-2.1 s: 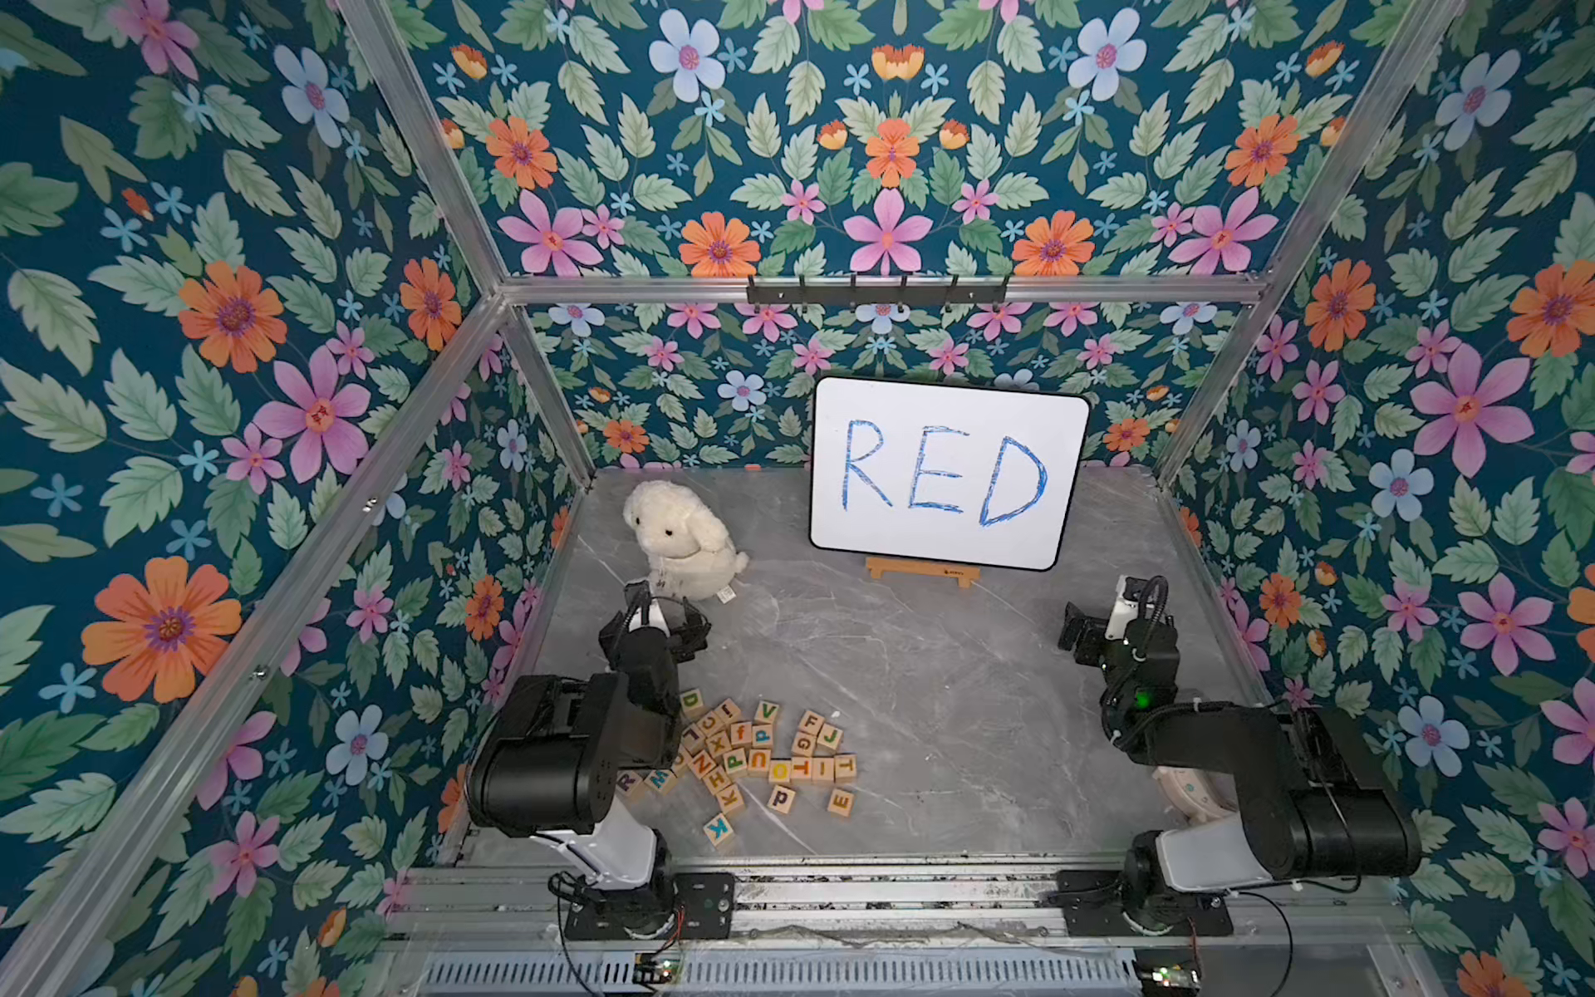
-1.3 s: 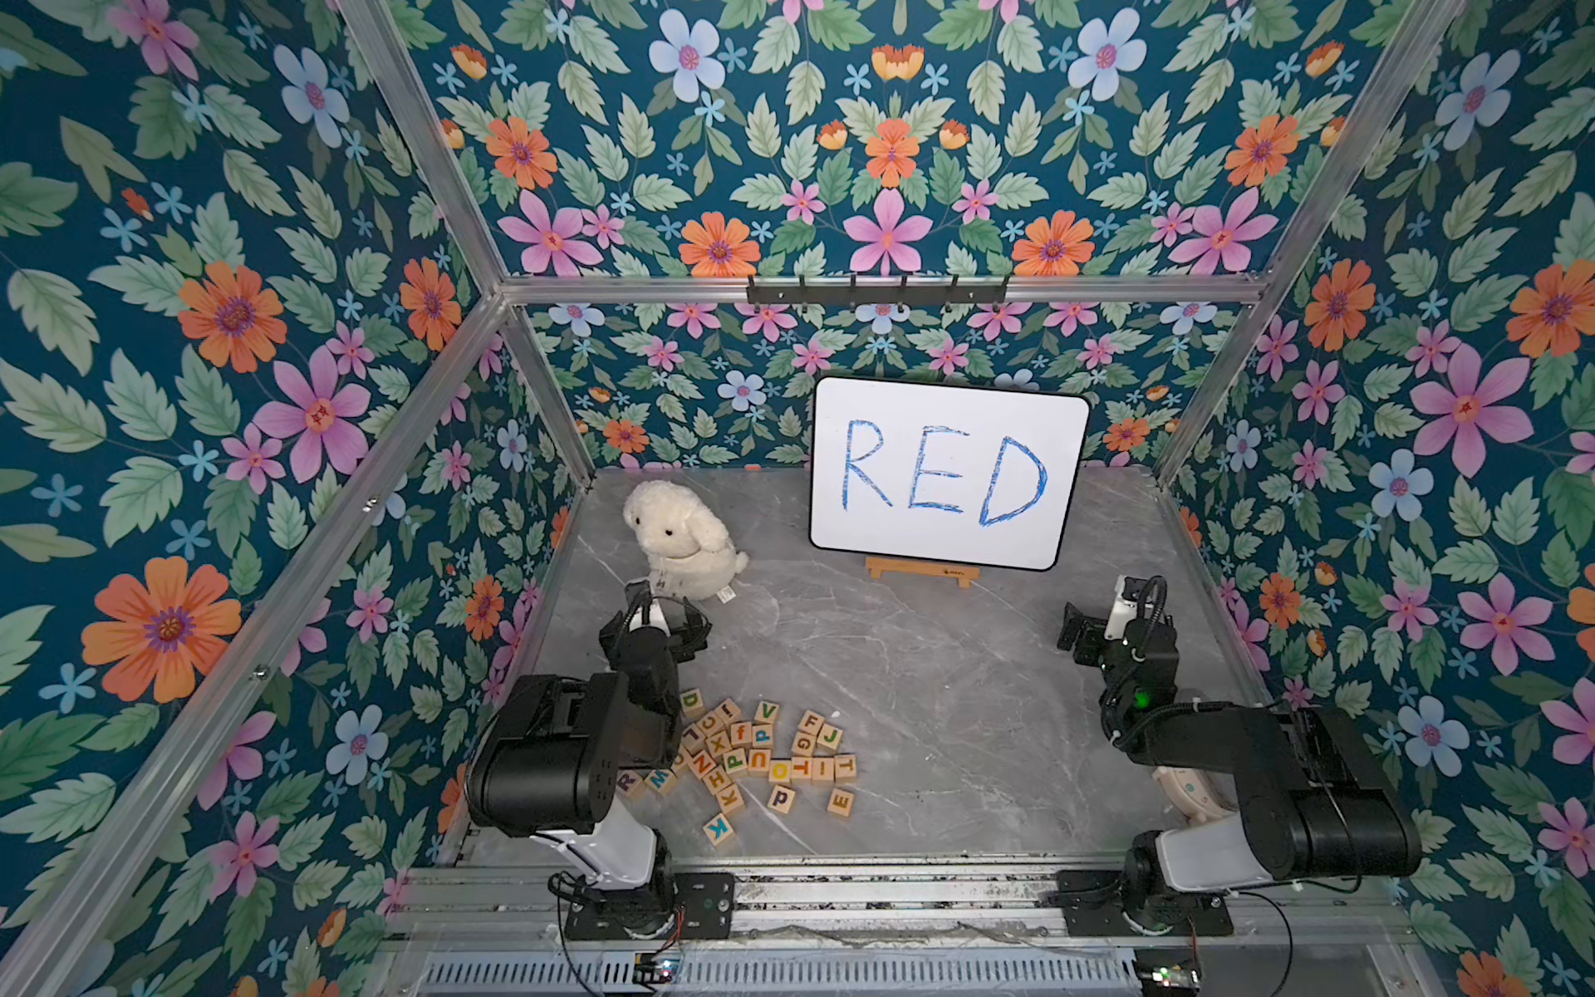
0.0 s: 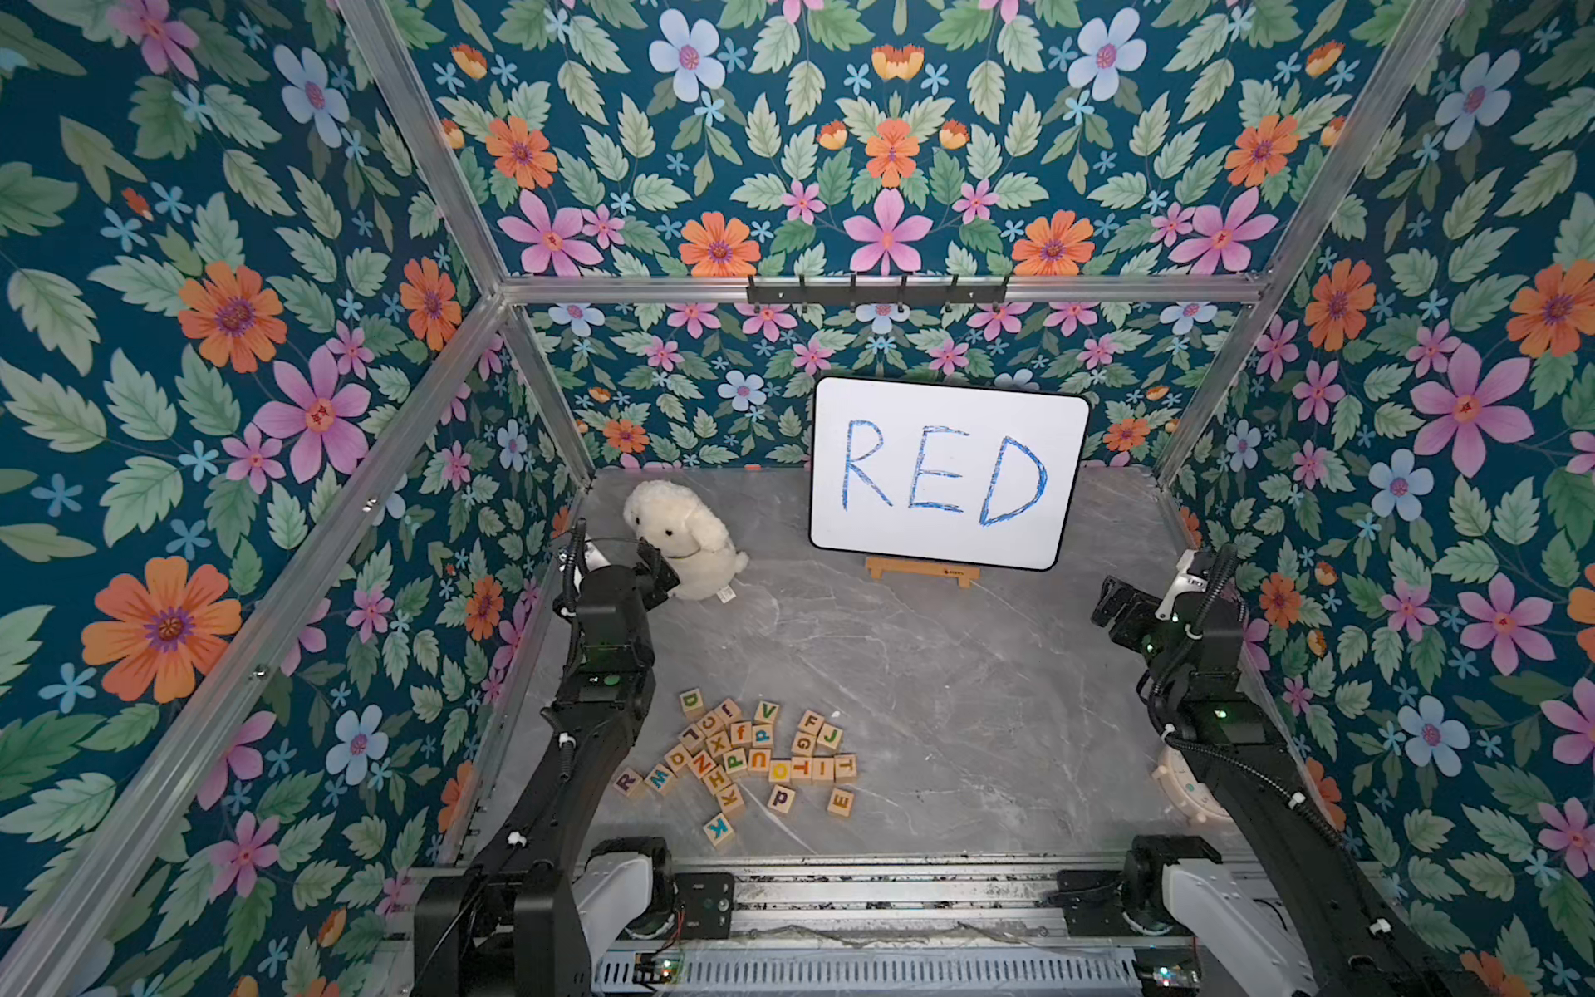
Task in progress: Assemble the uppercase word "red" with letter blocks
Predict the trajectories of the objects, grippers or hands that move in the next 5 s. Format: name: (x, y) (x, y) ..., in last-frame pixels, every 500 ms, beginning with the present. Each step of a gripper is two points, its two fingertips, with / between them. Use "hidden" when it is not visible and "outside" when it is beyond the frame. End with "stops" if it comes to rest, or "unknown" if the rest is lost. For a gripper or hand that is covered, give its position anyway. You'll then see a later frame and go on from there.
robot's left gripper: (582, 577)/(641, 542) (635, 627)/(681, 589) (642, 710)/(684, 665) (642, 746)/(682, 695) (632, 753)/(674, 696) (608, 778)/(645, 718) (623, 814)/(651, 758) (624, 812)/(646, 772) (627, 797)/(638, 778) (586, 711)/(599, 692) (707, 579)/(726, 571)
robot's right gripper: (1108, 580)/(1170, 606) (1063, 606)/(1118, 627) (982, 646)/(1034, 646) (958, 671)/(1007, 659) (937, 680)/(983, 661) (941, 676)/(989, 657) stops

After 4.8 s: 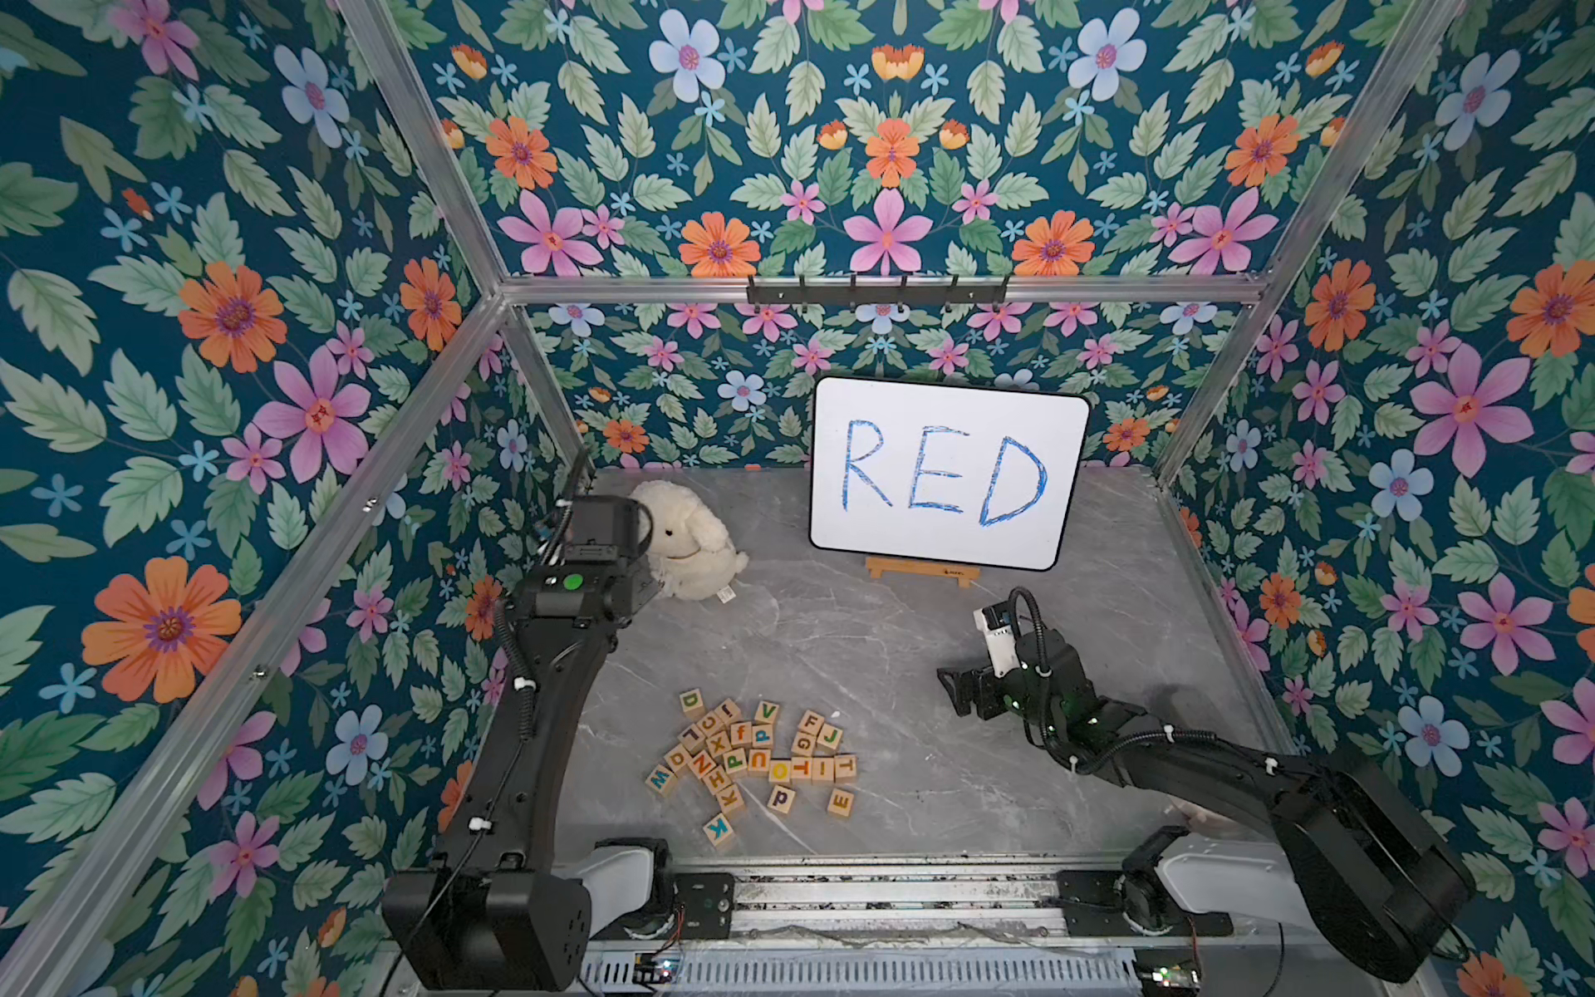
robot's left gripper: (609, 605)/(626, 591) (817, 594)/(836, 592) (888, 630)/(905, 630) (884, 634)/(901, 633) (879, 623)/(918, 620) (834, 604)/(880, 598) (724, 653)/(769, 632) (677, 694)/(720, 662) (674, 710)/(713, 675) (715, 702)/(753, 671) (715, 698)/(751, 665)
robot's right gripper: (939, 673)/(987, 655) (982, 654)/(1038, 645) (1003, 682)/(1062, 677) (996, 682)/(1053, 676) (996, 682)/(1053, 676) (992, 684)/(1049, 675) (974, 675)/(1029, 664) (949, 690)/(1000, 670) (955, 682)/(1007, 660) (956, 661)/(1009, 638) (916, 727)/(962, 680)

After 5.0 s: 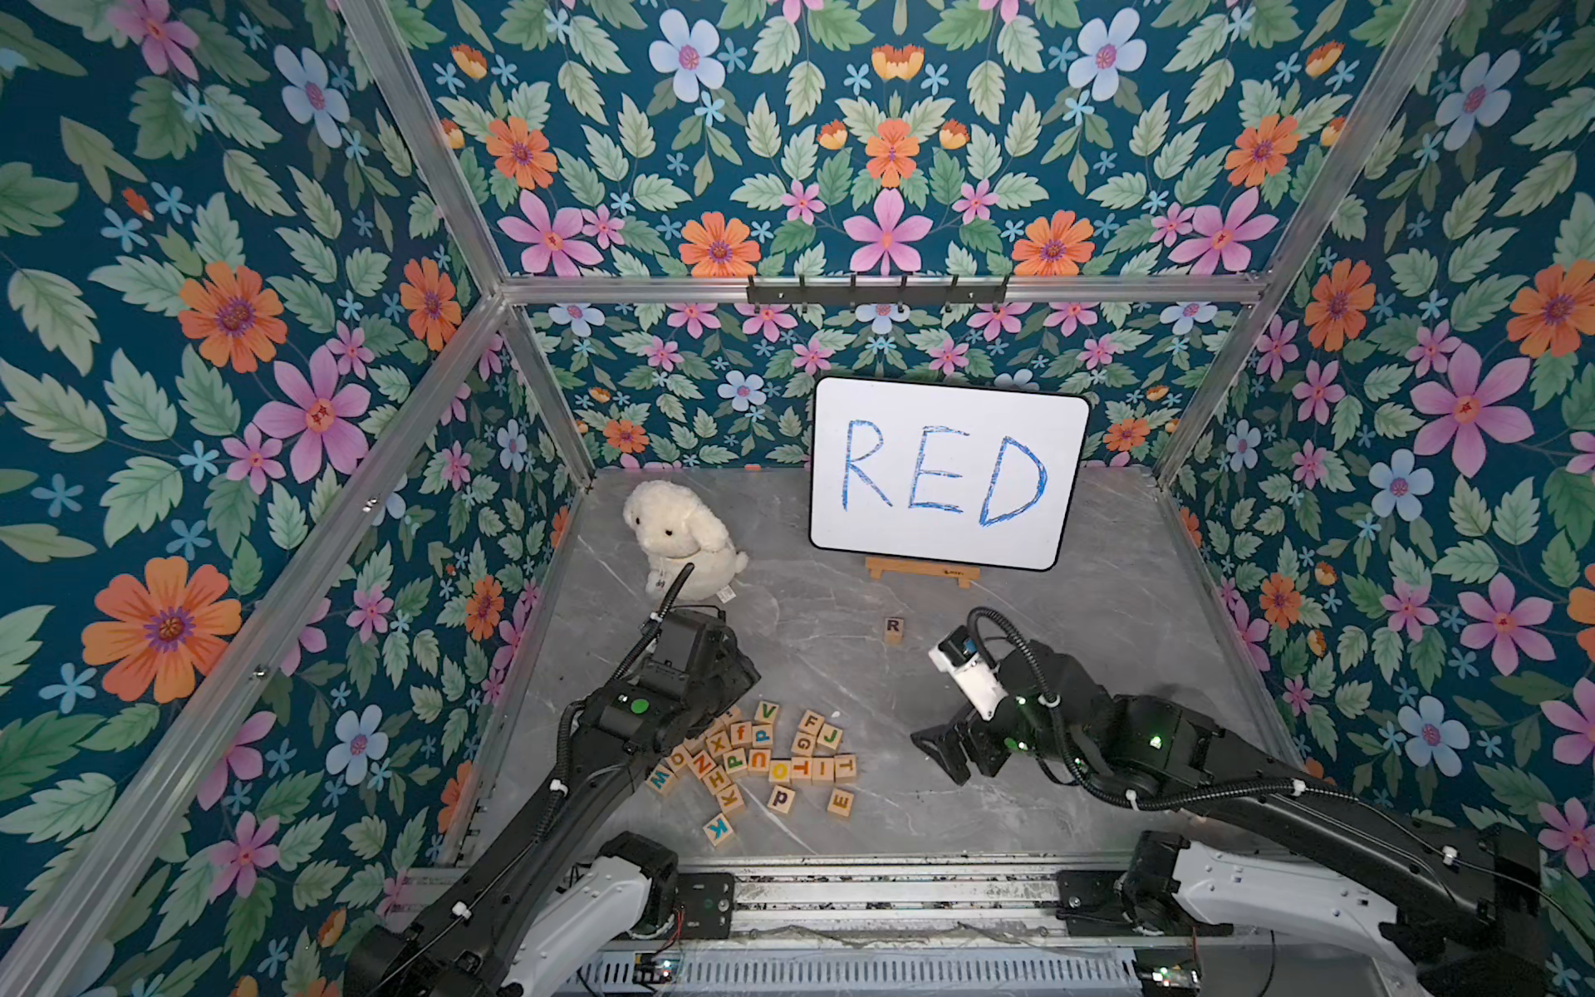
wooden letter E block: (840, 803) (840, 803) (840, 803) (840, 803) (840, 803) (840, 803) (840, 803) (840, 803) (849, 790) (890, 755) hidden
robot's left gripper: (715, 696)/(751, 664) (699, 702)/(737, 669) (685, 725)/(724, 689) (683, 734)/(723, 698) (684, 736)/(723, 699) (685, 733)/(723, 696) (685, 734)/(723, 697) (684, 733)/(722, 696) (680, 719)/(717, 681) (732, 689)/(771, 662) (753, 691)/(794, 668)
robot's right gripper: (913, 737)/(958, 688) (880, 807)/(909, 753) (855, 832)/(879, 780) (838, 833)/(860, 783) (837, 832)/(856, 788) (836, 830)/(853, 789) (835, 826)/(849, 793) (838, 822)/(848, 797) (842, 816)/(851, 795) (893, 759)/(908, 743) (956, 653)/(976, 652)

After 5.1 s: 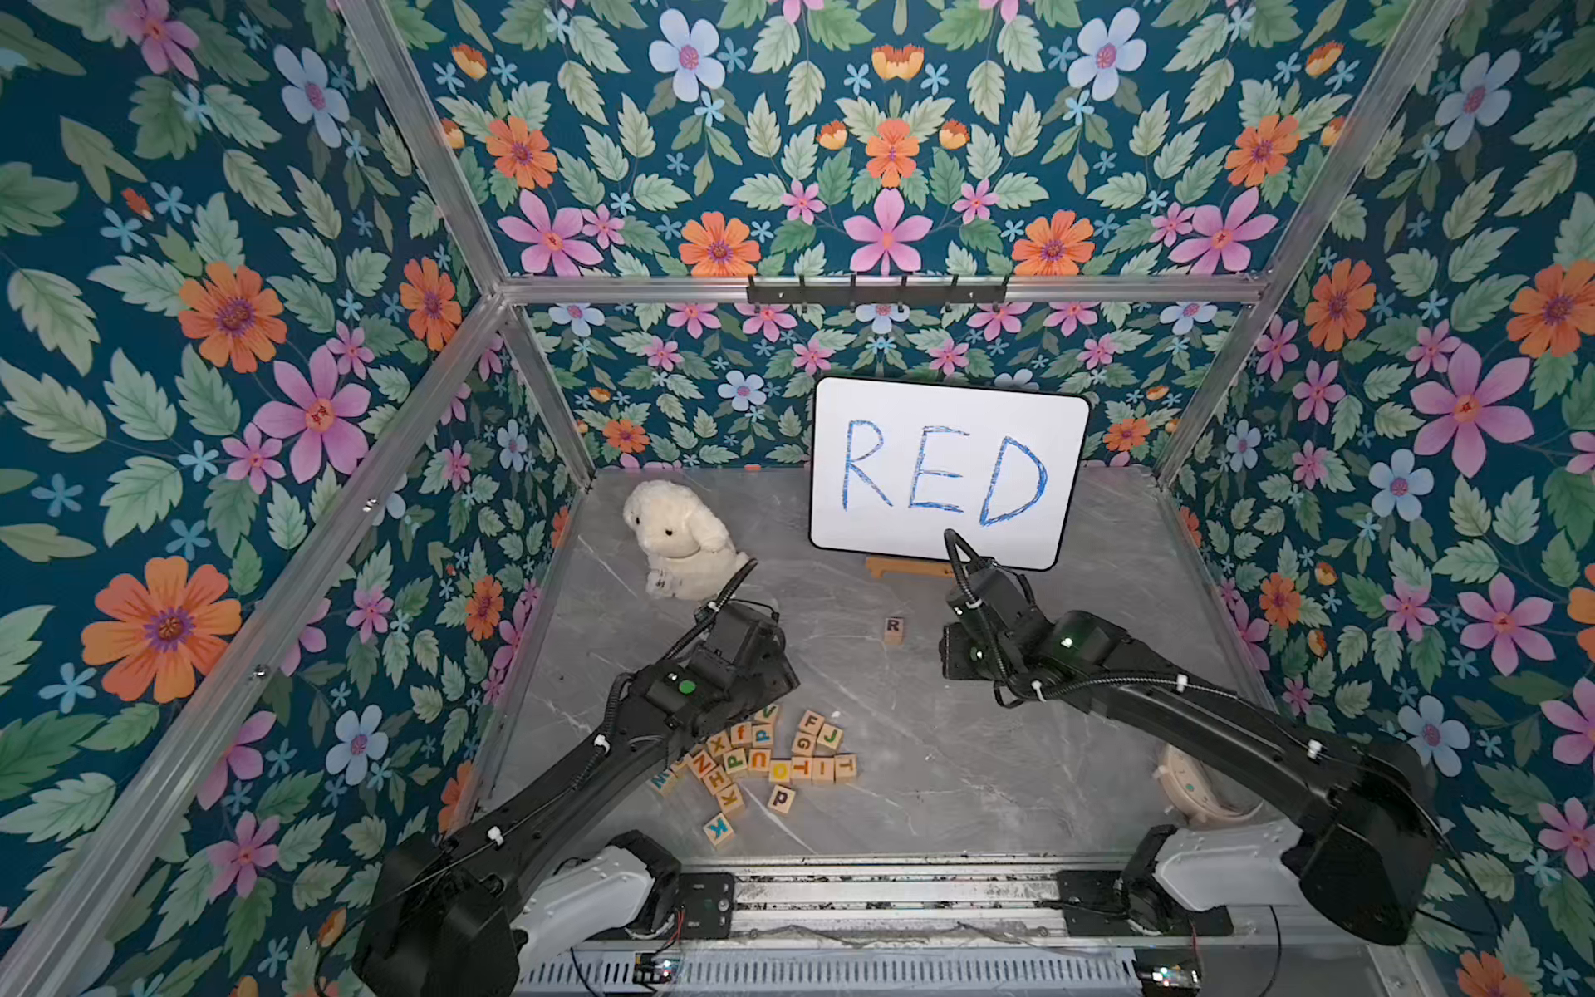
robot's left gripper: (749, 692)/(790, 668) (745, 689)/(786, 665) (732, 691)/(773, 666) (728, 697)/(770, 671) (725, 697)/(767, 671) (727, 691)/(769, 665) (721, 677)/(765, 652) (695, 686)/(743, 662) (685, 681)/(731, 653) (644, 675)/(683, 640) (594, 686)/(626, 643)
robot's right gripper: (943, 647)/(963, 648) (926, 629)/(945, 632) (921, 633)/(940, 636) (916, 636)/(935, 638) (913, 634)/(934, 637) (914, 632)/(941, 635) (940, 628)/(971, 631) (939, 631)/(968, 627) (916, 617)/(945, 610) (829, 617)/(860, 604) (735, 640)/(761, 627)

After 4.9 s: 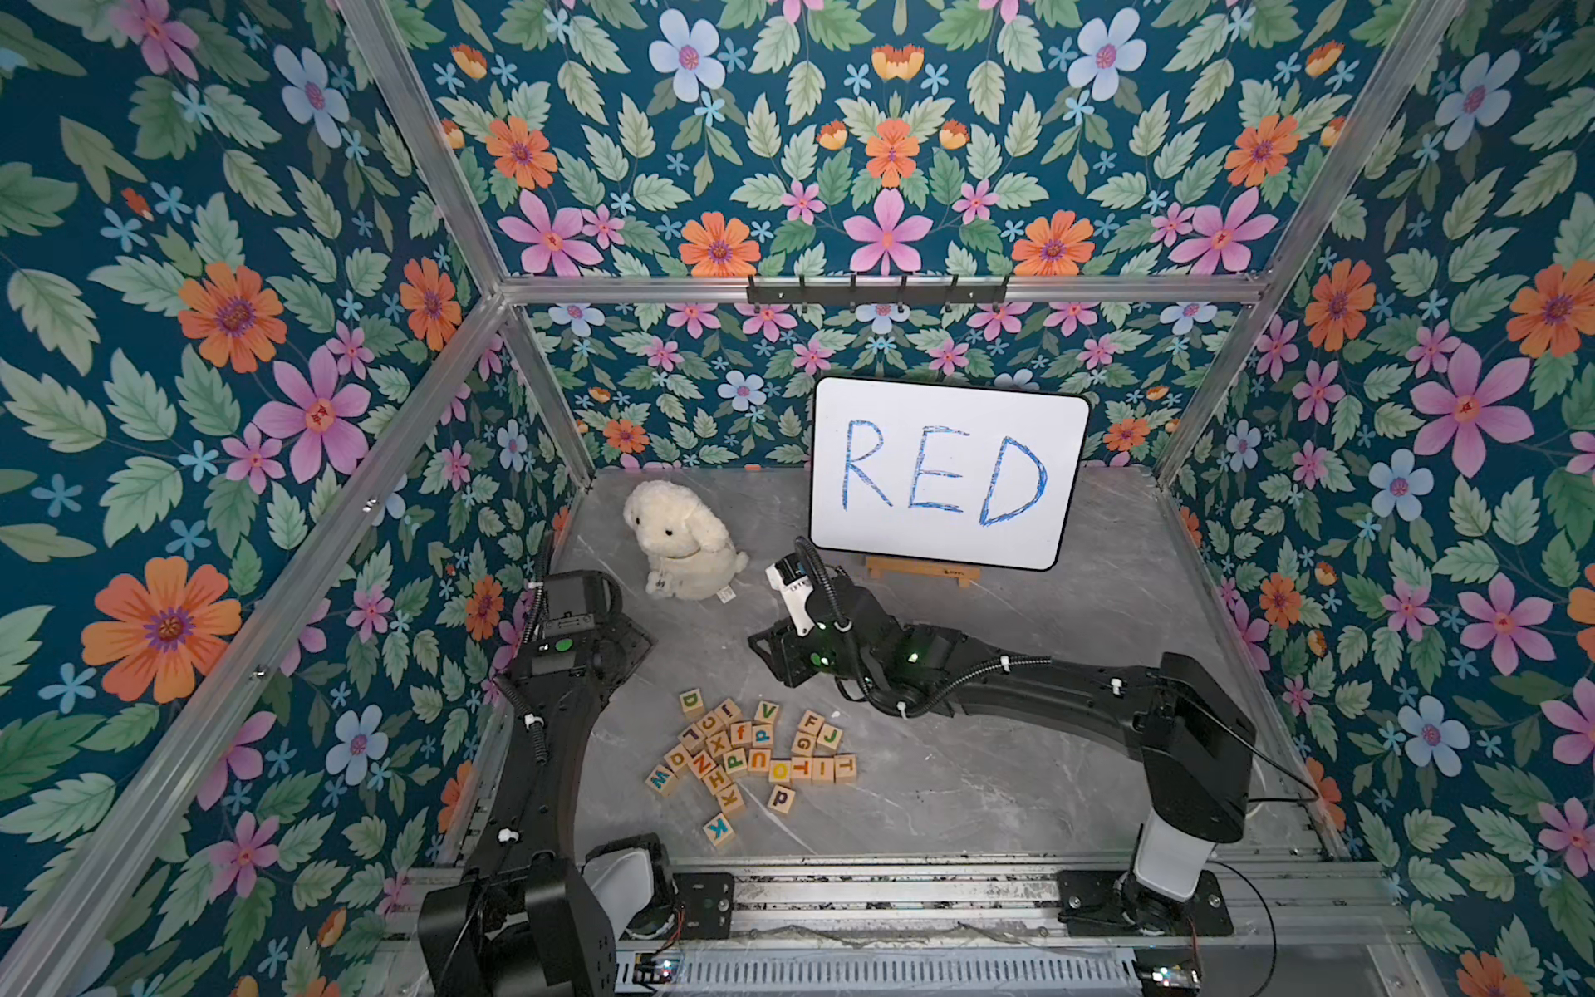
wooden letter D block: (690, 703) (690, 703) (690, 703) hidden hidden hidden hidden hidden hidden hidden (882, 623)
robot's left gripper: (603, 682)/(637, 641) (591, 690)/(619, 646) (591, 700)/(615, 656) (586, 702)/(611, 658) (582, 701)/(609, 657) (585, 700)/(612, 657) (581, 695)/(609, 652) (580, 692)/(608, 649) (578, 682)/(608, 639) (597, 621)/(631, 591) (740, 584)/(773, 596)
robot's right gripper: (752, 637)/(778, 624) (702, 665)/(728, 653) (687, 683)/(715, 671) (683, 693)/(712, 680) (687, 696)/(715, 682) (680, 691)/(710, 677) (689, 696)/(710, 685) (689, 698)/(712, 686) (695, 692)/(709, 685) (733, 634)/(751, 630) (865, 620)/(880, 622)

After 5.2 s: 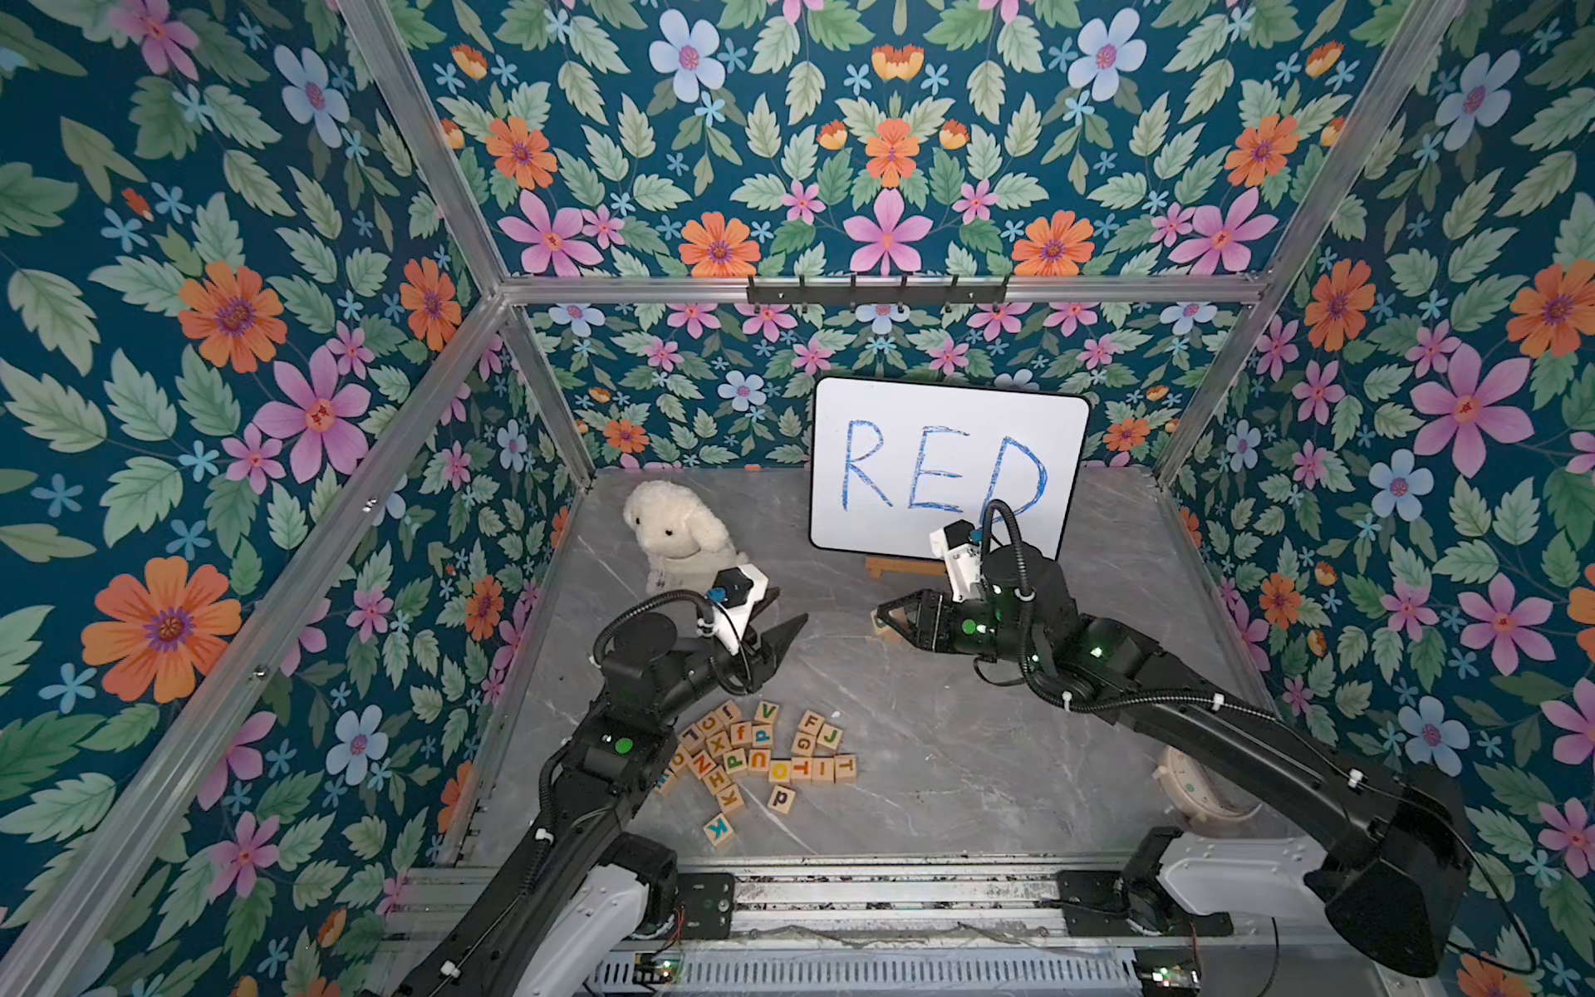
wooden letter D block: (882, 623) (892, 606) (882, 612) (872, 618) (868, 614) (866, 615) (870, 623) hidden hidden (919, 617) (955, 639)
robot's left gripper: (782, 591)/(808, 616) (852, 588)/(873, 628) (869, 588)/(891, 635) (877, 600)/(890, 627) (869, 597)/(882, 619) (865, 603)/(877, 623) (873, 609)/(884, 629) (875, 608)/(886, 628) (876, 613)/(886, 634) (846, 605)/(882, 668) (831, 624)/(870, 684)
robot's right gripper: (881, 609)/(894, 612) (893, 592)/(900, 598) (886, 594)/(890, 600) (874, 602)/(877, 609) (903, 582)/(923, 592) (903, 631)/(938, 626) (868, 611)/(896, 607) (863, 620)/(890, 615) (867, 621)/(883, 617) (917, 610)/(934, 606) (956, 649)/(963, 629)

